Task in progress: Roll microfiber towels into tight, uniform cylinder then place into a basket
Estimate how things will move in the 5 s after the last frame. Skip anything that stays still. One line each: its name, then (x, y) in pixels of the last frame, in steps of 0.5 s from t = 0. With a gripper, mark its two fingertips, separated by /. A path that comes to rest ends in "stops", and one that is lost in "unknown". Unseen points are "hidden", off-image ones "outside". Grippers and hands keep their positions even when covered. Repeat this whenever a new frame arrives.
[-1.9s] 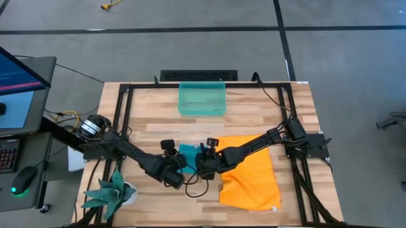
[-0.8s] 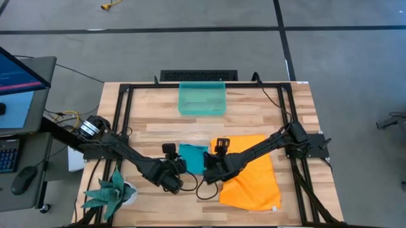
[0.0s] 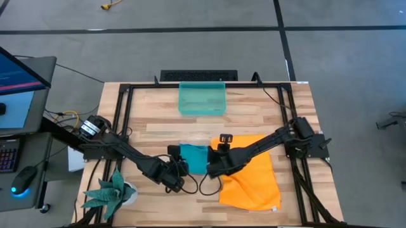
robot's left gripper: (185, 159)/(185, 164) (185, 163)/(185, 168) (185, 163)/(185, 168) (184, 162)/(184, 167) (181, 174)/(180, 179) (182, 166)/(182, 171) (181, 166)/(181, 171) (181, 166)/(181, 171) (181, 166)/(181, 171) (183, 168)/(182, 173) (177, 170)/(178, 175)
robot's right gripper: (218, 150)/(218, 146) (199, 154)/(199, 150) (199, 153)/(200, 149) (201, 158)/(202, 153) (206, 177)/(206, 172) (201, 176)/(200, 171) (200, 174)/(199, 170) (199, 174)/(199, 170) (199, 175)/(199, 170) (200, 177)/(199, 173) (209, 174)/(208, 170)

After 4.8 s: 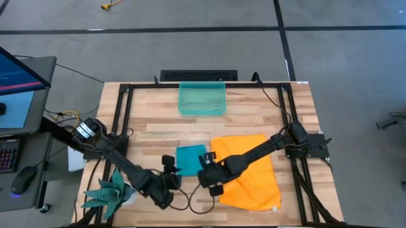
robot's right gripper: (205, 177)/(204, 172) (213, 170)/(213, 166) (207, 176)/(207, 171) (206, 177)/(206, 172) (206, 175)/(205, 170) (214, 171)/(215, 166) (207, 177)/(206, 168) (204, 177)/(203, 167) (204, 175)/(203, 166) (204, 173)/(203, 168) (202, 179)/(202, 178)

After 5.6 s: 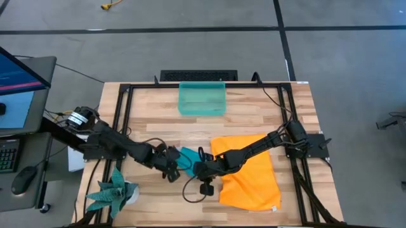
teal microfiber towel: (190, 162) (189, 159) (190, 157) (190, 155) (191, 154) stops
robot's left gripper: (175, 163)/(176, 164) (176, 161)/(176, 162) (175, 160)/(175, 160) (175, 160)/(176, 161) (176, 160)/(176, 160) (177, 157)/(177, 158) (176, 157)/(178, 162) (178, 163)/(179, 169) (181, 163)/(181, 168) (181, 153)/(182, 158) (180, 153)/(181, 158)
robot's right gripper: (199, 183)/(199, 182) (200, 179)/(201, 177) (196, 185)/(195, 179) (193, 176)/(192, 171) (194, 165)/(195, 162) (196, 162)/(197, 160) stops

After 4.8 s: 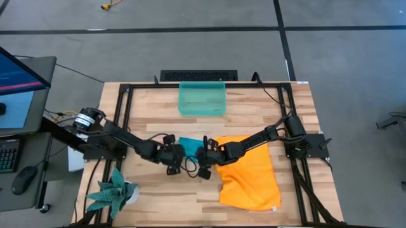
robot's left gripper: (180, 151)/(181, 156) (179, 158)/(180, 163) (178, 164)/(179, 168) (178, 164)/(179, 168) (178, 164)/(179, 169) (178, 164)/(179, 169) (178, 165)/(179, 170) (178, 164)/(179, 169) (176, 163)/(176, 168) (175, 164)/(174, 170) (176, 159)/(175, 165)
robot's right gripper: (199, 162)/(200, 159) (200, 165)/(201, 161) (204, 167)/(205, 160) (204, 182)/(201, 175) (205, 175)/(204, 169) (204, 171)/(203, 165) (201, 169)/(200, 163) (200, 165)/(200, 161) (200, 164)/(200, 162) stops

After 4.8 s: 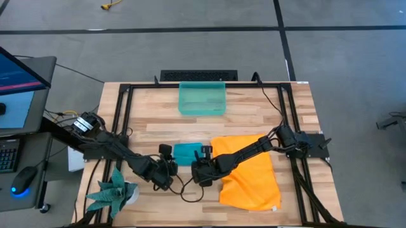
teal microfiber towel: (188, 155) (188, 155) (188, 157) (186, 168) (188, 169) (188, 168) (184, 180) stops
robot's left gripper: (174, 159)/(174, 164) (177, 160)/(177, 165) (176, 167)/(176, 168) (172, 180)/(172, 181) (170, 173)/(170, 174) (172, 161)/(172, 162) (169, 150)/(170, 150) (169, 160)/(169, 161) (178, 177)/(178, 177) (176, 178)/(176, 179) (175, 182)/(175, 183)
robot's right gripper: (200, 165)/(200, 165) (200, 166)/(200, 165) (200, 169)/(200, 168) (200, 185)/(200, 184) stops

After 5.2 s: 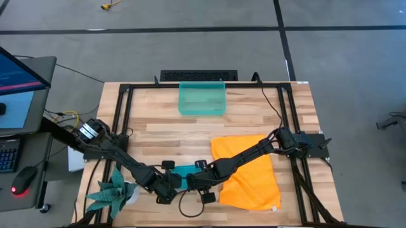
robot's right gripper: (197, 185)/(197, 183) (203, 181)/(202, 176) (211, 168)/(210, 163) (219, 161)/(219, 156) (207, 184)/(205, 179) (200, 184)/(199, 179) (202, 187)/(199, 178) (201, 180)/(199, 174) (199, 174)/(199, 173) (198, 181)/(198, 180) (195, 179)/(195, 178)

